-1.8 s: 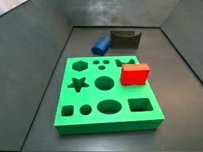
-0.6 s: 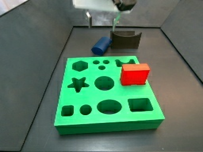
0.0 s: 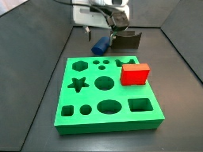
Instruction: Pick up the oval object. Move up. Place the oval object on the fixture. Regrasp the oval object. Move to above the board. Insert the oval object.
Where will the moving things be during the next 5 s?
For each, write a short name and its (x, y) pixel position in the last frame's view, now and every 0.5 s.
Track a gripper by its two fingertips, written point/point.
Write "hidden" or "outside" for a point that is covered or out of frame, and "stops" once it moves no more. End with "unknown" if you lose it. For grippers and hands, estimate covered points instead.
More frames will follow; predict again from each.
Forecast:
blue oval peg: (101, 46) (101, 46) (99, 46) (98, 46) (98, 45) (98, 36) (98, 26) (98, 15) (99, 5) (105, 2) (116, 3)
gripper: (110, 44)/(92, 41) (107, 54)/(90, 50) (102, 53)/(94, 52) (102, 54)/(93, 53) (101, 53)/(93, 51) (102, 44)/(93, 42) (103, 34)/(94, 33) (103, 24)/(93, 23) (103, 12)/(93, 11) (111, 10)/(101, 10) (121, 11)/(111, 12)

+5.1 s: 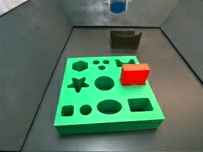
blue oval peg: (118, 3) (121, 2) (125, 1) (127, 1) (126, 10) (126, 28) (126, 33) stops
gripper: (123, 11)/(113, 12) (130, 12)/(120, 12) (135, 5)/(125, 6) (135, 4)/(125, 5) (133, 14)/(124, 14) (131, 32)/(123, 31) (131, 36)/(123, 35) (137, 34)/(118, 34) (141, 19)/(120, 18) (144, 7)/(122, 5) (146, 2)/outside

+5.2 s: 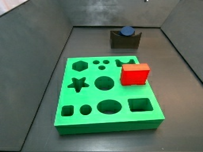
blue oval peg: (126, 34) (126, 34) (126, 34) (126, 34) (126, 34) (126, 34) (126, 34) (126, 34) (126, 34) (129, 28) (138, 12)
gripper: (145, 2)/outside (144, 2)/outside outside outside outside (139, 1)/(118, 0) (135, 17)/(116, 17) (134, 29)/(115, 29) (134, 34)/(116, 34) (131, 32)/(123, 32) (143, 14)/(133, 15)

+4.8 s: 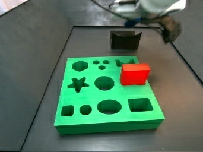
blue oval peg: (134, 19) (144, 2) hidden hidden hidden hidden hidden hidden hidden hidden (102, 38)
gripper: (138, 21)/(129, 22) (150, 1)/(140, 2) outside outside outside outside outside outside outside outside (115, 20)/(91, 18)

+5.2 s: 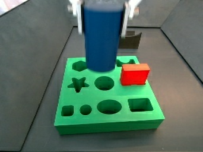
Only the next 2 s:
blue oval peg: (102, 38) (102, 55) (107, 71) (112, 85) (111, 91)
gripper: (115, 34)/(92, 32) (114, 50)/(91, 48) (118, 67)/(97, 67) (123, 80)/(103, 81) (122, 88)/(103, 88)

